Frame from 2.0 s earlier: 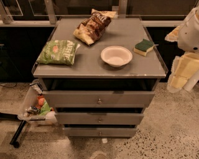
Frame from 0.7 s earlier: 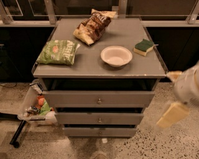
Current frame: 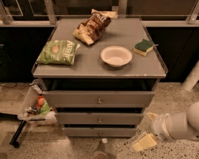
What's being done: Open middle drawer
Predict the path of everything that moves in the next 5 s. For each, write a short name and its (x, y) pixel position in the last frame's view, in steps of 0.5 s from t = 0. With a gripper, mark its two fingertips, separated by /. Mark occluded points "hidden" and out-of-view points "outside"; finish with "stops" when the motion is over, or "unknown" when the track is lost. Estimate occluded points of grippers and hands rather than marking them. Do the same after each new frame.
robot gripper: (146, 114)/(132, 149) (143, 116)/(129, 143) (137, 121)/(130, 135) (134, 126)/(132, 130) (131, 128)/(130, 130) (128, 126)/(127, 128) (127, 125)/(126, 128) (127, 125)/(125, 127) (127, 122)/(126, 124) (128, 117)/(127, 119) (128, 116)/(127, 117)

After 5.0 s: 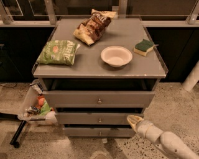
robot gripper: (128, 116)/(127, 117) (127, 110)/(126, 112) (126, 107)/(125, 108) (124, 106)/(123, 108) (123, 106)/(122, 107) (123, 106)/(122, 108) (123, 106)/(122, 108) (123, 107)/(121, 108) (121, 108)/(120, 109) (117, 119)/(115, 121) (113, 130)/(111, 132)

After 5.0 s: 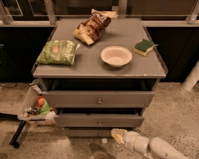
robot gripper: (113, 130)/(111, 132) (114, 126)/(112, 128) (120, 116)/(119, 117) (119, 114)/(118, 116) (118, 110)/(118, 112) (119, 108)/(119, 110) (120, 108)/(120, 111) (120, 109)/(119, 111) (118, 109)/(118, 111) (118, 110)/(117, 112) (117, 111)/(116, 113)

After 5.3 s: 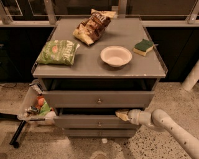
grey drawer with metal knob: (99, 119) (99, 121) (99, 122) (99, 124) (99, 125) (99, 127) (99, 130) stops
robot gripper: (116, 111)/(115, 114) (116, 114)/(115, 116) (115, 116)/(115, 119) (117, 120)/(117, 123) (118, 124)/(118, 126) (120, 129)/(120, 131) (121, 131)/(121, 134) (130, 136)/(130, 139) (150, 144)/(150, 148) (153, 151)/(155, 157) (147, 147)/(154, 158)

